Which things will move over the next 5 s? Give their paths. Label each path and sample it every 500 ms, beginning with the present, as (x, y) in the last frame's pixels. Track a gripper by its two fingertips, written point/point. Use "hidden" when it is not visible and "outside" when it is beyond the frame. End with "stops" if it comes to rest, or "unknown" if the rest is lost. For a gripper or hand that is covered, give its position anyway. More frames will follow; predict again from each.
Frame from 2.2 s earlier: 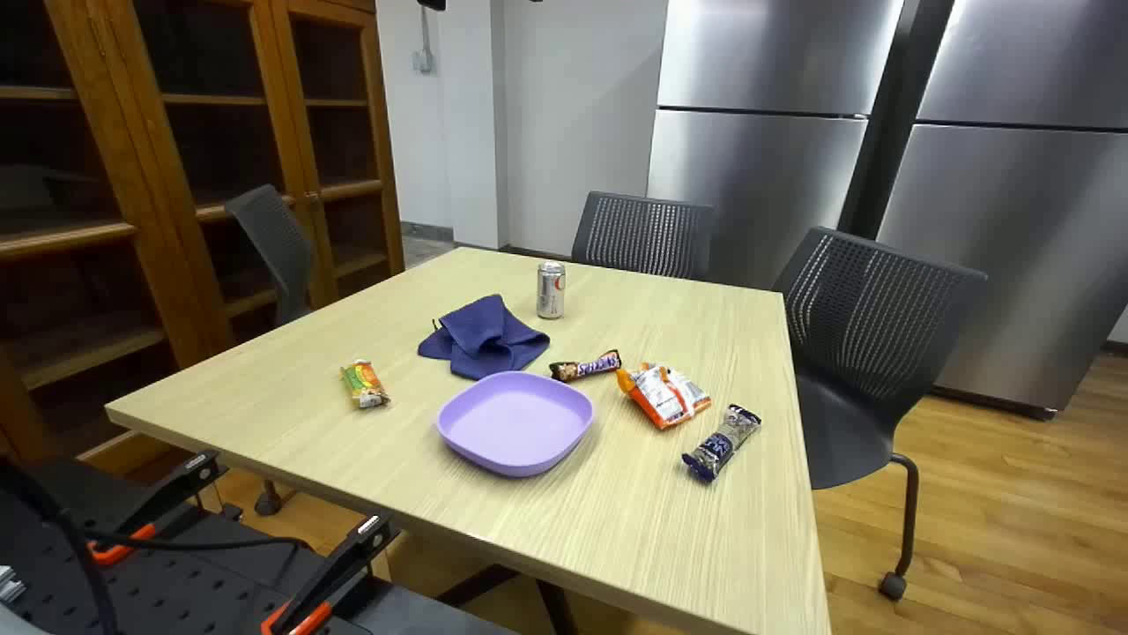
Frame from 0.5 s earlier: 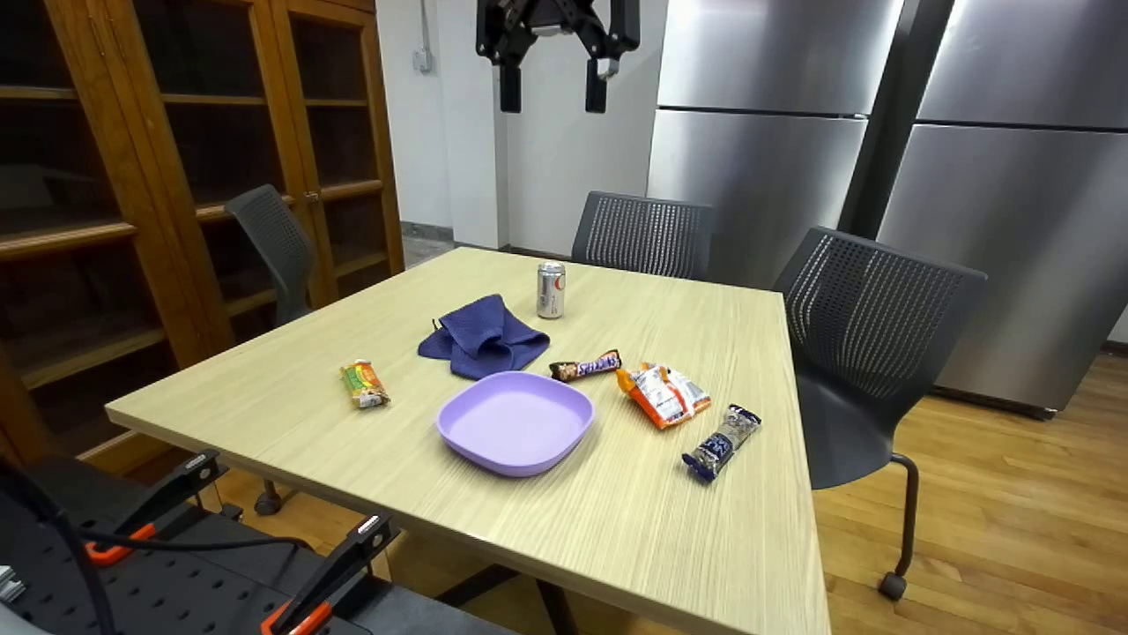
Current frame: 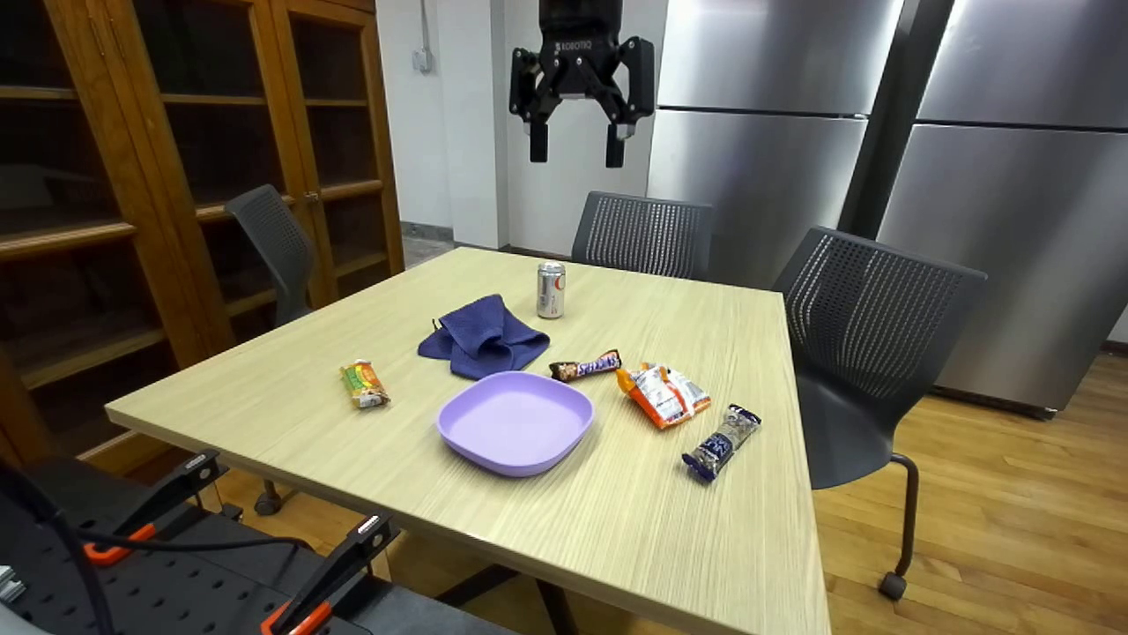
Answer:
gripper: (615, 166)/(543, 162) (611, 199)/(547, 190) (600, 231)/(546, 220) (592, 274)/(546, 260) (590, 301)/(550, 285) (591, 303)/(551, 287) (589, 315)/(550, 299) (590, 330)/(555, 309) (593, 334)/(562, 312) (595, 351)/(568, 328) (594, 369)/(570, 344)

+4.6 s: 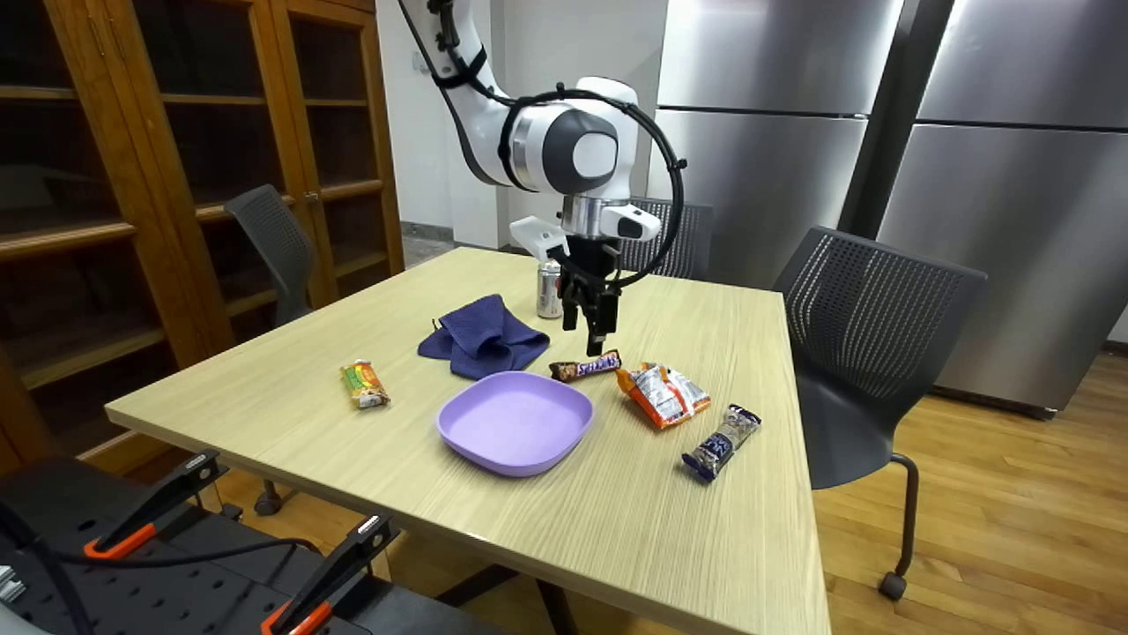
brown Snickers bar: (585, 367) (585, 367) (585, 367) (585, 364) (585, 362) (585, 357) (578, 339) (553, 343) (526, 351) (499, 372) (479, 390)
gripper: (595, 355)/(569, 332) (594, 371)/(571, 346) (595, 377)/(576, 351) (594, 379)/(580, 358) (592, 371)/(588, 365) (590, 367)/(588, 363) (586, 346)/(583, 342) (567, 343)/(563, 340) (535, 360)/(529, 357) (510, 382)/(503, 380) (488, 399)/(481, 397)

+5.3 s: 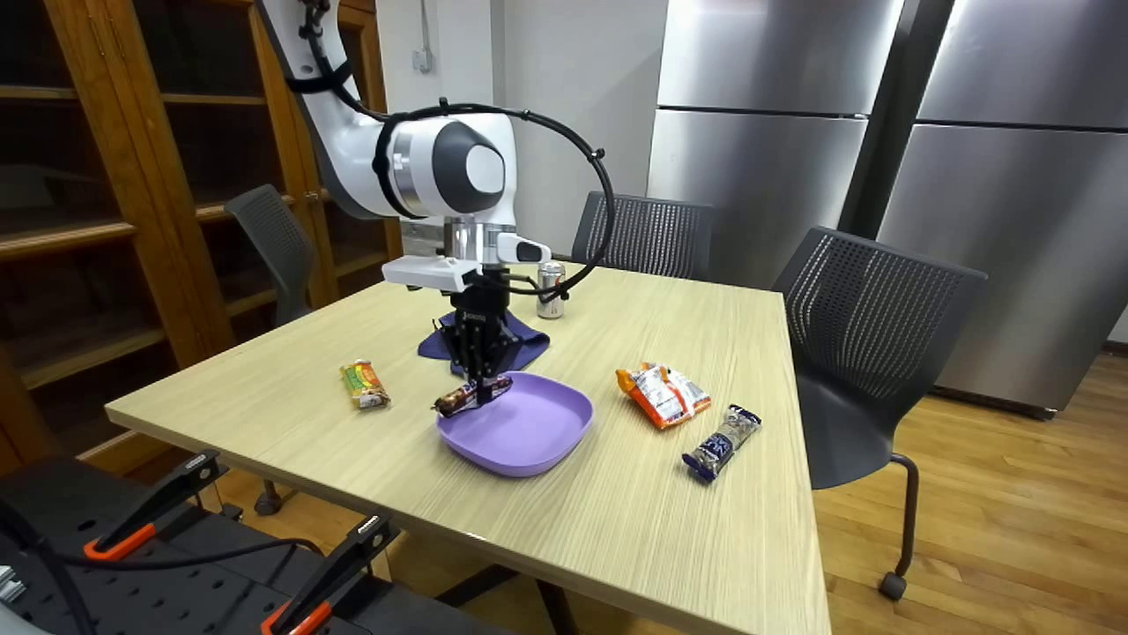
brown Snickers bar: (472, 395) (475, 401) (490, 415) stops
gripper: (484, 402)/(477, 400) (486, 404)/(473, 400) (513, 391)/(473, 381) (566, 374)/(520, 358) (613, 374)/(568, 354) (664, 394)/(616, 374) (720, 416)/(666, 395) (749, 437)/(692, 414) (756, 451)/(698, 423) (747, 447)/(704, 426) (737, 438)/(717, 429)

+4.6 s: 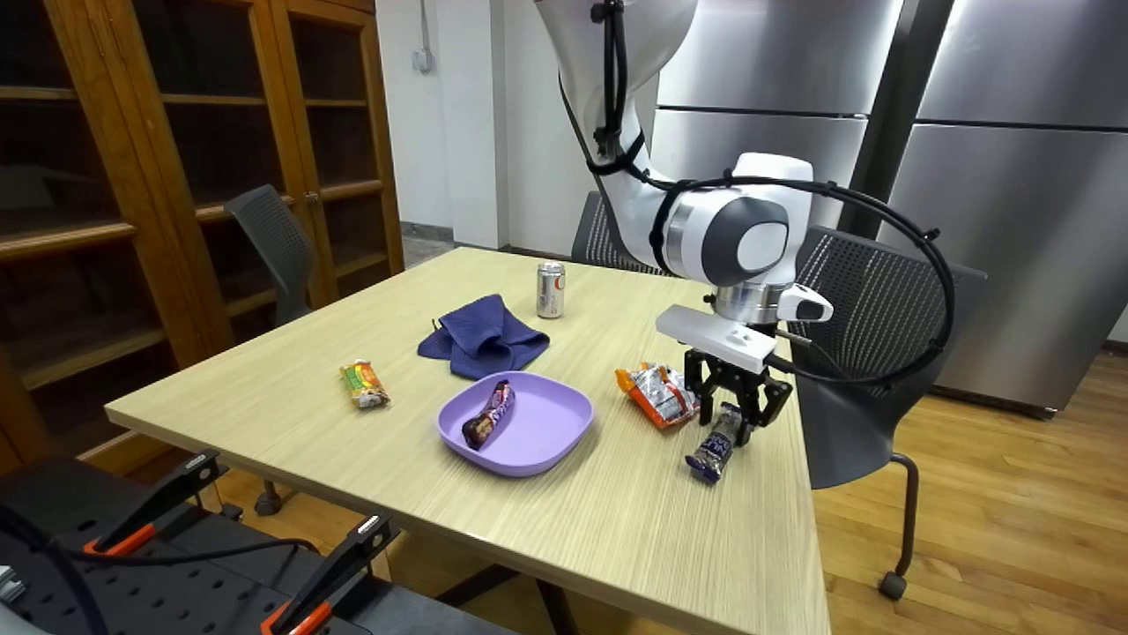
dark blue nut bar: (717, 443) (720, 438) (720, 432) (700, 415) (676, 398) (626, 380) (585, 374) (553, 379) (524, 391) (506, 408) (508, 415)
gripper: (742, 444)/(706, 427) (738, 439)/(718, 430) (752, 432)/(732, 423) (741, 413)/(720, 405) (701, 394)/(680, 388) (650, 375)/(629, 371) (604, 367)/(584, 365) (577, 376)/(557, 374) (549, 386)/(529, 384) (531, 398)/(512, 395) (531, 398)/(511, 396)

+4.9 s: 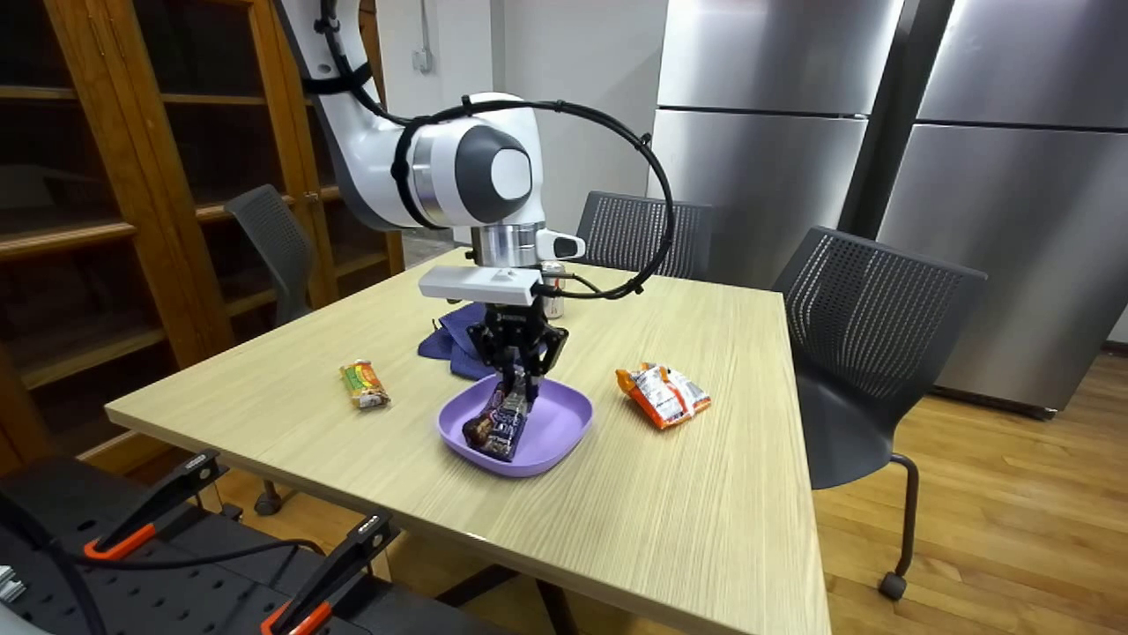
gripper: (531, 398)/(511, 396) (533, 399)/(507, 396) (550, 393)/(492, 387) (540, 377)/(482, 373) (508, 357)/(450, 357) (470, 348)/(412, 351) (432, 342)/(373, 348) (406, 341)/(344, 352) (388, 349)/(325, 364) (382, 361)/(320, 379) (383, 366)/(321, 385)

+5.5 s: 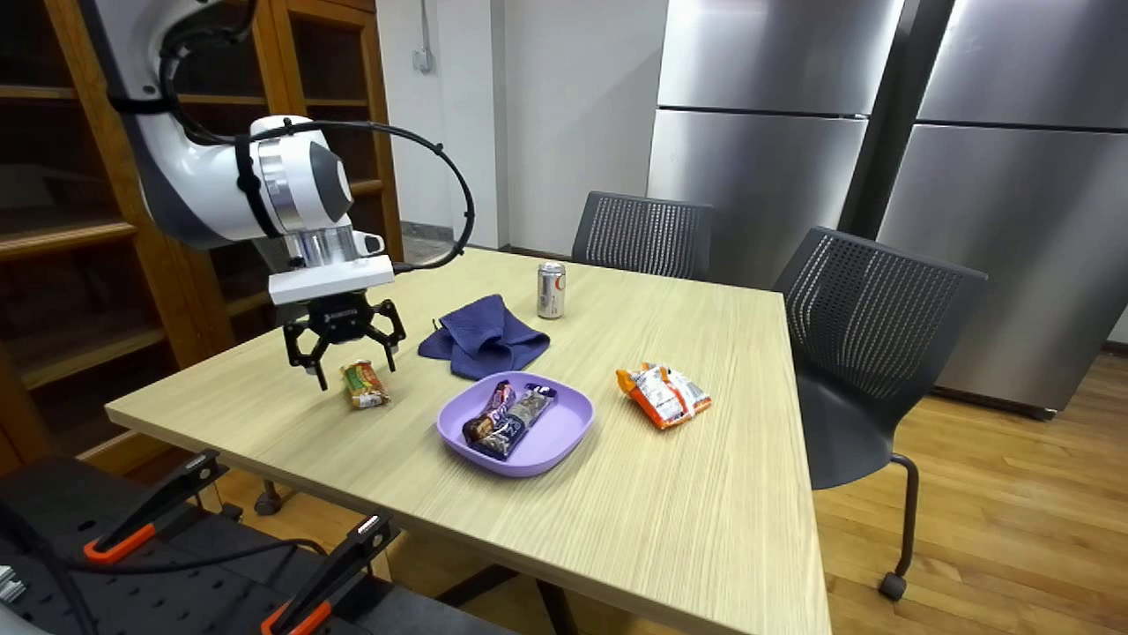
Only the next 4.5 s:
green and yellow granola bar: (363, 385) (363, 385) (367, 385) (380, 371) (393, 357) (411, 347) (439, 345) (467, 343) (494, 349) (522, 359)
gripper: (389, 368)/(327, 386) (394, 370)/(335, 387) (383, 381)/(354, 389) (388, 377)/(362, 384) (405, 359)/(379, 364) (424, 343)/(398, 346) (452, 337)/(427, 339) (484, 341)/(460, 342) (516, 350)/(491, 349) (540, 362)/(515, 360)

